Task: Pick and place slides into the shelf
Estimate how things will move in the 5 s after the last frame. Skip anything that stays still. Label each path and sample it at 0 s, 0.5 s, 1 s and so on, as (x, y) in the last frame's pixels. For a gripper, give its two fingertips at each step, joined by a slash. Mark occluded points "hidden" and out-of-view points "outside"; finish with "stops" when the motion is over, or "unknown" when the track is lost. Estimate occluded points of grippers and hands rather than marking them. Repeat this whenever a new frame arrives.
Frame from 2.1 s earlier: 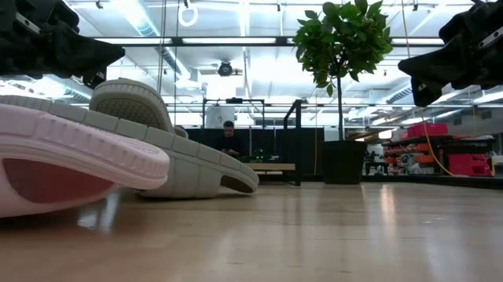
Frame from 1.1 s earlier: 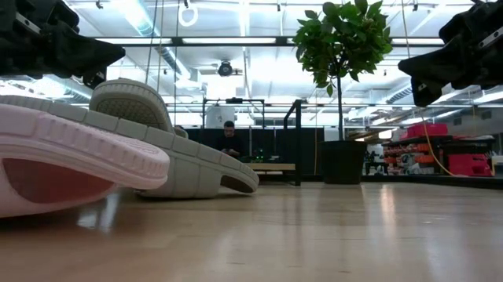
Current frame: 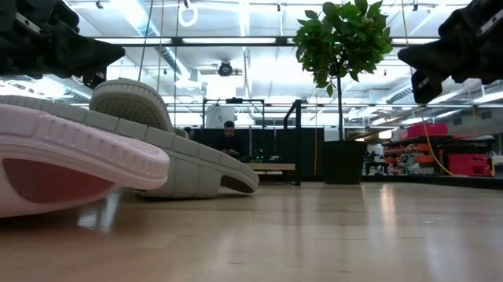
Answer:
beige slide sandal: (138, 123) (138, 123) (138, 123) (138, 123) (138, 123) (138, 123) (138, 125) (138, 128) (126, 118) (116, 95) (139, 54)
robot's left gripper: (123, 54)/(121, 53) (118, 47)/(115, 44) (124, 49)/(122, 46) (134, 52)/(132, 50) (159, 40)/(158, 37) (138, 68)/(137, 67) (144, 111)/(139, 110) (149, 133)/(141, 138) (146, 137)/(146, 137) (132, 110)/(131, 111) (153, 54)/(153, 54)
robot's right gripper: (399, 52)/(398, 53) (390, 53)/(389, 55) (380, 35)/(378, 37) (368, 14)/(366, 15) (327, 23)/(323, 25) (289, 19)/(282, 25) (286, 50)/(276, 56) (287, 46)/(277, 53) stops

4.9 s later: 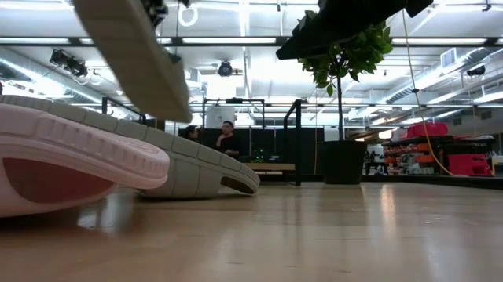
beige slide sandal: (137, 52) (150, 62) (164, 71) (174, 82) (170, 102) (166, 121) (160, 135) (155, 143) hidden hidden hidden
robot's left gripper: (147, 60)/(147, 60) (165, 55)/(165, 55) (180, 59)/(180, 59) (172, 83)/(172, 83) (165, 106)/(165, 107) (161, 118)/(161, 118) (156, 131)/(156, 132) (152, 137)/(152, 137) (147, 138)/(147, 138) (149, 139)/(149, 141) (149, 135)/(148, 141)

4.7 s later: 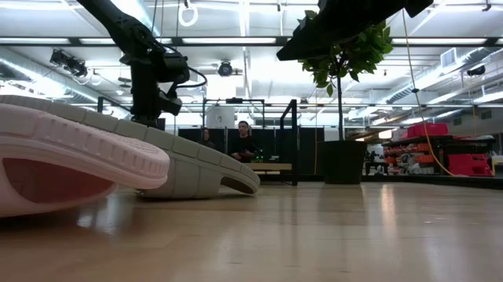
beige slide sandal: (140, 149) (140, 149) (140, 149) (140, 149) (140, 149) (140, 149) (140, 149) (140, 149) (140, 148) (149, 143) (188, 99)
robot's left gripper: (148, 139)/(147, 142) (154, 124)/(154, 130) (173, 91)/(174, 93) (175, 57)/(174, 55) (148, 15)/(142, 6) outside outside outside outside outside outside
robot's right gripper: (286, 47)/(277, 56) (287, 47)/(277, 56) (314, 56)/(296, 64) (323, 85)/(300, 82) (274, 115)/(259, 100) (258, 169)/(242, 142) (256, 179)/(241, 149) (256, 200)/(238, 168) (246, 206)/(229, 175) (239, 180)/(237, 176) (296, 106)/(293, 105)

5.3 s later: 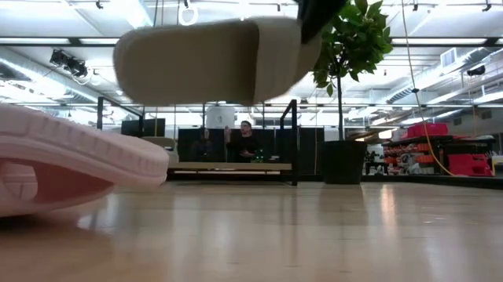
beige slide sandal: (218, 62) (232, 85) (225, 73) (217, 45) (213, 24) (209, 3) (214, 1) (216, 4) (209, 1) (186, 29) (183, 46)
robot's left gripper: outside (155, 38)/(145, 24) (168, 65)/(162, 56) (147, 79)/(142, 74) (159, 32)/(164, 33) (145, 8)/(151, 4) outside outside outside (141, 52)/(144, 46) (143, 62)/(145, 55)
robot's right gripper: (301, 44)/(299, 44) (299, 54)/(297, 54) (292, 45)/(291, 46) (286, 20)/(285, 21) outside outside outside outside outside outside (298, 4)/outside

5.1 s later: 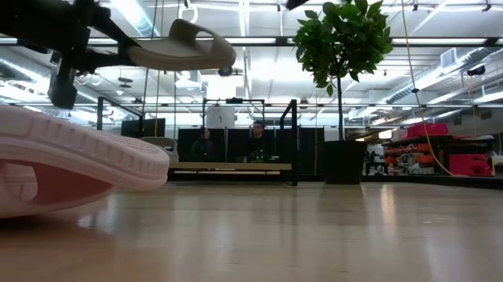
beige slide sandal: (182, 49) (185, 52) (187, 53) (188, 54) (188, 56) (199, 53) (205, 54) (199, 68) (193, 86) (187, 104) (187, 114)
robot's left gripper: (145, 61)/(147, 54) (152, 64)/(154, 58) (154, 63)/(156, 57) (156, 61)/(158, 55) (156, 59)/(158, 53) (149, 58)/(156, 43) (129, 43)/(135, 25) (106, 19)/(107, 6) (102, 7)/outside outside outside
robot's right gripper: (287, 10)/outside (216, 2)/(223, 0) (195, 22)/(203, 16) (192, 40)/(199, 33) (205, 47)/(211, 39) (206, 36)/(207, 35) (207, 37)/(208, 36) (204, 49)/(204, 48) (183, 68)/(183, 68) (193, 93)/(193, 93) (192, 100)/(192, 100)

